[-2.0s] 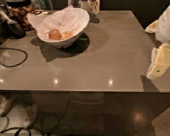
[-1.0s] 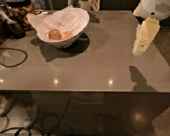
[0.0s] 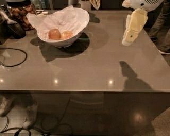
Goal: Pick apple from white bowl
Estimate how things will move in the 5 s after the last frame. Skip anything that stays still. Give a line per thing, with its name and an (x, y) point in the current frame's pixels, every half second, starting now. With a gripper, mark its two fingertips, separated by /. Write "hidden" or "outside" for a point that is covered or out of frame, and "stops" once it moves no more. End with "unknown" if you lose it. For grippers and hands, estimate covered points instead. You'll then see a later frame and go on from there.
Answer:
robot gripper: (125, 44)/(123, 5) (108, 35)/(107, 1) (105, 33)/(107, 0) (97, 28)/(99, 0) (89, 23)/(91, 0) (82, 20)/(84, 0) (74, 21)/(77, 0) (72, 22)/(75, 1) (70, 23)/(73, 3) (68, 25)/(70, 5) (67, 28)/(69, 8)

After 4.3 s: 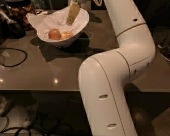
robot gripper: (69, 24)/(71, 4) (67, 27)/(69, 7) (66, 30)/(68, 10) (65, 32)/(67, 14) (65, 34)/(68, 15) (67, 38)/(69, 19) (68, 40)/(70, 22) (67, 40)/(69, 23) (66, 41)/(69, 23) (66, 41)/(68, 25) (66, 41)/(68, 27)

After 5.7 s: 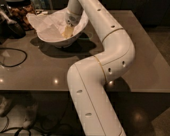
yellow-red apple: (67, 36) (67, 36) (66, 32) (64, 28) (63, 27) (62, 27) (62, 28) (63, 29) (64, 30) (65, 31) (66, 33)
robot gripper: (66, 40)/(68, 32) (66, 40)/(68, 32) (65, 37)/(66, 29) (63, 33)/(64, 25) (62, 32)/(63, 24) (61, 33)/(63, 24) (62, 33)/(63, 25) (62, 33)/(63, 23) (61, 34)/(63, 21) (61, 35)/(64, 18) (61, 35)/(64, 18)

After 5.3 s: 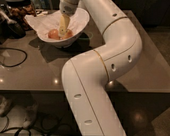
robot gripper: (61, 36)/(64, 17) (62, 37)/(65, 19) (62, 38)/(65, 20) (61, 38)/(65, 19) (62, 37)/(66, 19) (64, 36)/(67, 18) (65, 36)/(67, 17) (65, 35)/(67, 16) (65, 35)/(66, 17) (64, 36)/(66, 18) (65, 36)/(66, 19)

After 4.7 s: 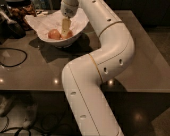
yellow-red apple: (67, 35) (67, 35) (67, 35) (67, 35) (67, 35) (67, 35) (67, 35) (67, 35) (66, 34) (65, 30) (62, 26)
robot gripper: (64, 36)/(65, 18) (65, 37)/(66, 19) (65, 38)/(66, 21) (65, 39)/(67, 23) (66, 40)/(67, 24) (66, 41)/(67, 26) (66, 41)/(67, 27) (66, 41)/(67, 29) (65, 40)/(67, 30) (63, 36)/(65, 26) (60, 31)/(63, 22)

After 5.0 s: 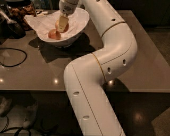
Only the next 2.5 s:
yellow-red apple: (62, 26) (59, 25) (56, 23) (54, 23) (53, 23) (51, 22)
robot gripper: (60, 31)/(63, 22) (57, 30)/(59, 21) (54, 28)/(57, 19) (52, 29)/(55, 19) (51, 29)/(54, 19) (49, 28)/(52, 17)

